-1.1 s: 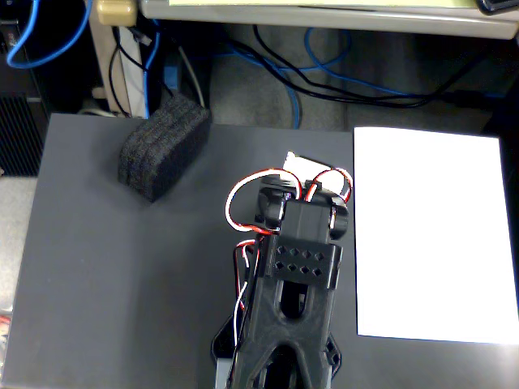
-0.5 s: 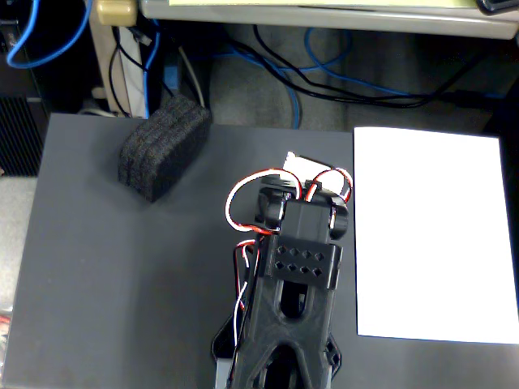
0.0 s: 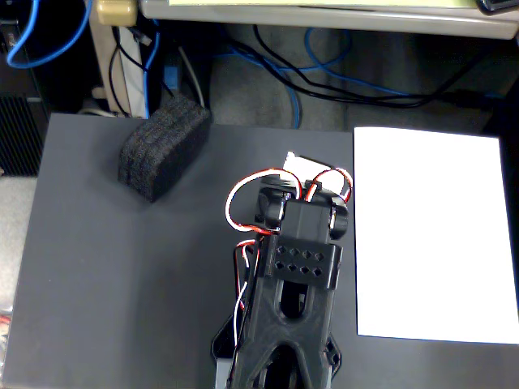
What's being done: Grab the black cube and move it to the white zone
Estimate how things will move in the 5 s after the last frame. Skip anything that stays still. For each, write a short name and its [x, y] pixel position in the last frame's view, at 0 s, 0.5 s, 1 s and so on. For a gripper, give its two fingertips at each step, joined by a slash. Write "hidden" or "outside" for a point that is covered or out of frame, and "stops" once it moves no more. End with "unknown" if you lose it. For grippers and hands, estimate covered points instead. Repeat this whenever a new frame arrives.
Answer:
black foam block: [165, 147] [165, 147] [165, 147] [165, 147] [165, 147] [166, 148] [167, 153] [165, 156] [164, 155] [158, 133] hidden
white robot gripper: [303, 227]/[307, 219] [317, 161]/[320, 151] [331, 95]/[333, 84] [288, 123]/[296, 106] [201, 95]/[239, 76] [137, 89]/[220, 92] [105, 104]/[208, 117] [107, 133]/[214, 133] [117, 158]/[205, 159] [126, 141]/[187, 159] [194, 76]/[245, 84]

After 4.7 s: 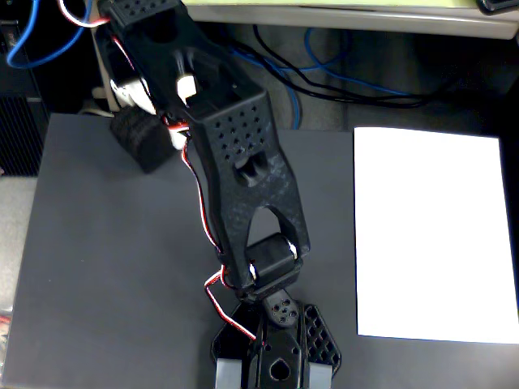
black foam block: [154, 118] hidden [474, 143] [475, 163] [473, 184] [459, 208] [453, 221] stops
white robot gripper: [127, 122]/[180, 149] [239, 45]/[288, 41] [445, 173]/[479, 128] [453, 197]/[486, 148] [451, 216]/[480, 166] [429, 229]/[458, 174] [398, 200]/[432, 146] [365, 143]/[407, 99] [333, 142]/[355, 114] [312, 131]/[316, 116] [308, 181]/[311, 170]

